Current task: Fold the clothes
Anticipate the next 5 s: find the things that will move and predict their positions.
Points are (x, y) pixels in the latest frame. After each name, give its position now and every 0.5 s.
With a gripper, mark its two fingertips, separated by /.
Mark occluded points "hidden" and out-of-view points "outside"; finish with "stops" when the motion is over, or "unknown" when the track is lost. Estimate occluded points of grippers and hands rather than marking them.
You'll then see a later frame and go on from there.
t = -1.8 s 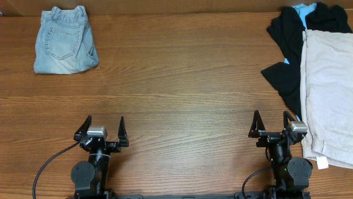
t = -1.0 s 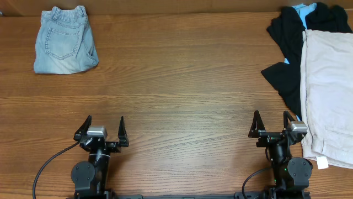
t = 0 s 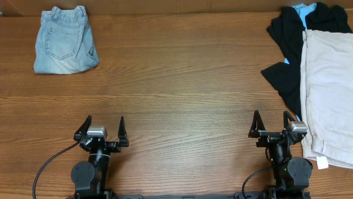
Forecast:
robot's left gripper: (91, 117)/(121, 118) (92, 117)/(122, 117) (94, 111)/(125, 117) (86, 89)/(120, 96) (95, 70)/(124, 75) (109, 84)/(133, 83) (97, 50)/(124, 49) (119, 44)/(148, 46) (126, 49)/(154, 52) (125, 45)/(153, 48) (125, 45)/(153, 48)
robot's right gripper: (255, 112)/(283, 112) (255, 112)/(283, 112) (260, 108)/(290, 107) (272, 99)/(308, 98) (261, 77)/(292, 79) (240, 87)/(264, 91) (269, 60)/(297, 68) (292, 60)/(322, 73) (304, 81)/(326, 97) (303, 108)/(320, 127) (306, 117)/(318, 131)

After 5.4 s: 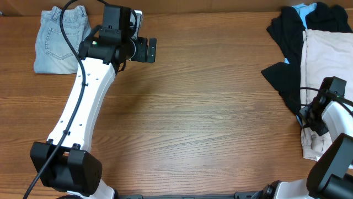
beige shorts: (333, 97) (323, 95) (299, 93) (214, 90) (207, 95) (207, 95) (207, 95) (207, 95) (207, 94) (198, 90) (192, 87)
robot's left gripper: (125, 45)/(153, 48) (125, 42)/(153, 46) (103, 28)/(133, 29) (76, 38)/(107, 35) (100, 37)/(128, 38) (150, 44)/(173, 50) (154, 55)/(175, 62) (152, 57)/(173, 63) (151, 57)/(171, 64) (122, 51)/(144, 55) (110, 57)/(133, 60)
robot's right gripper: (313, 125)/(314, 126) (309, 108)/(309, 108) (238, 75)/(238, 75) (159, 116)/(159, 116) (170, 99)/(193, 92) (222, 68)/(249, 71) (230, 66)/(258, 70) (229, 67)/(257, 71) (231, 67)/(259, 71) (232, 68)/(261, 71) (230, 68)/(257, 73)

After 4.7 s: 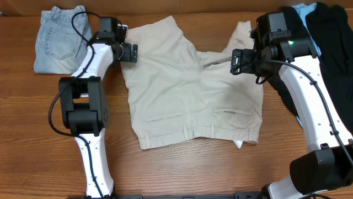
beige shorts: (193, 87) (192, 87) (191, 87) (192, 89) (195, 93) stops
robot's left gripper: (112, 54)/(134, 56) (116, 39)/(140, 45) (181, 6)/(204, 21) (196, 7)/(218, 24) (195, 21)/(216, 37) (164, 30)/(188, 42) (146, 34)/(170, 44) (143, 35)/(167, 45) (142, 34)/(166, 45) (140, 31)/(163, 41) (126, 30)/(151, 39)
robot's right gripper: (233, 68)/(261, 72) (234, 74)/(260, 82) (236, 112)/(254, 122) (240, 127)/(248, 132) (242, 131)/(248, 137) (251, 129)/(263, 141) (261, 63)/(277, 75) (257, 62)/(268, 72) (255, 65)/(255, 65) (237, 33)/(240, 35) (225, 28)/(244, 39)

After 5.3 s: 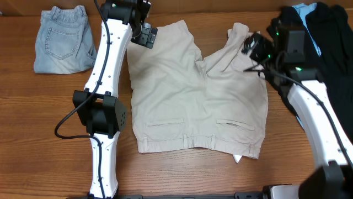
beige shorts: (196, 93) (196, 93) (196, 93) (196, 93) (174, 79) (174, 79) (179, 86) (185, 95) (186, 104) (186, 104) (183, 99)
robot's left gripper: (124, 33)/(150, 41) (130, 61)/(151, 63) (152, 84)/(152, 84) (145, 75)/(145, 75) (109, 59)/(129, 61) (148, 42)/(173, 48) (147, 42)/(173, 48) (145, 48)/(170, 54) (140, 61)/(166, 67) (139, 92)/(164, 95) (140, 96)/(164, 100)
robot's right gripper: (245, 46)/(267, 60) (245, 79)/(269, 93) (244, 78)/(269, 91) (245, 81)/(269, 94) (242, 66)/(266, 77) (231, 61)/(250, 66) (236, 84)/(238, 84) (249, 114)/(249, 114) (232, 133)/(239, 137) (238, 100)/(261, 112) (237, 92)/(260, 102)

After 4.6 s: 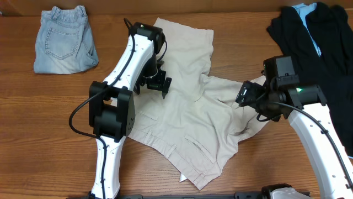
beige shorts: (186, 104) (182, 98) (167, 74) (167, 74) (167, 74) (173, 79) (181, 86) (187, 89) (191, 90) stops
robot's left gripper: (140, 94)/(164, 97) (139, 93)/(162, 97) (124, 48)/(145, 58) (137, 32)/(160, 44) (153, 67)/(176, 78) (149, 56)/(179, 67) (140, 60)/(169, 71) (141, 83)/(165, 91) (128, 119)/(159, 117) (136, 153)/(162, 148) (138, 158)/(161, 153)
robot's right gripper: (238, 97)/(261, 109) (236, 90)/(260, 101) (231, 82)/(253, 92) (234, 78)/(251, 86) (240, 80)/(255, 87) (249, 95)/(249, 95) (264, 126)/(264, 126) (262, 120)/(282, 136) (258, 111)/(283, 129) (257, 106)/(283, 123) (257, 104)/(283, 122)

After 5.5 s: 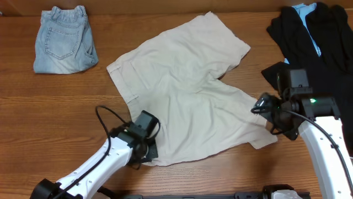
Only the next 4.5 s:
beige shorts: (190, 92) (190, 93) (190, 93) (185, 91) (181, 89) (182, 89) (183, 88) (183, 88) (182, 88) (186, 86)
robot's left gripper: (149, 156)/(149, 156) (126, 116)/(126, 116) (122, 109)/(123, 109) (121, 110)/(123, 109) (120, 108)/(120, 108) (138, 140)/(147, 138) (137, 149)/(158, 150) (133, 154)/(154, 148) (143, 150)/(144, 150) (129, 114)/(129, 114)
robot's right gripper: (257, 110)/(282, 127) (240, 139)/(258, 152) (230, 163)/(247, 177) (236, 165)/(244, 173) (245, 128)/(245, 128) (254, 109)/(254, 109) (254, 109)/(254, 109) (254, 110)/(255, 110) (254, 110)/(255, 110) (264, 108)/(264, 108)

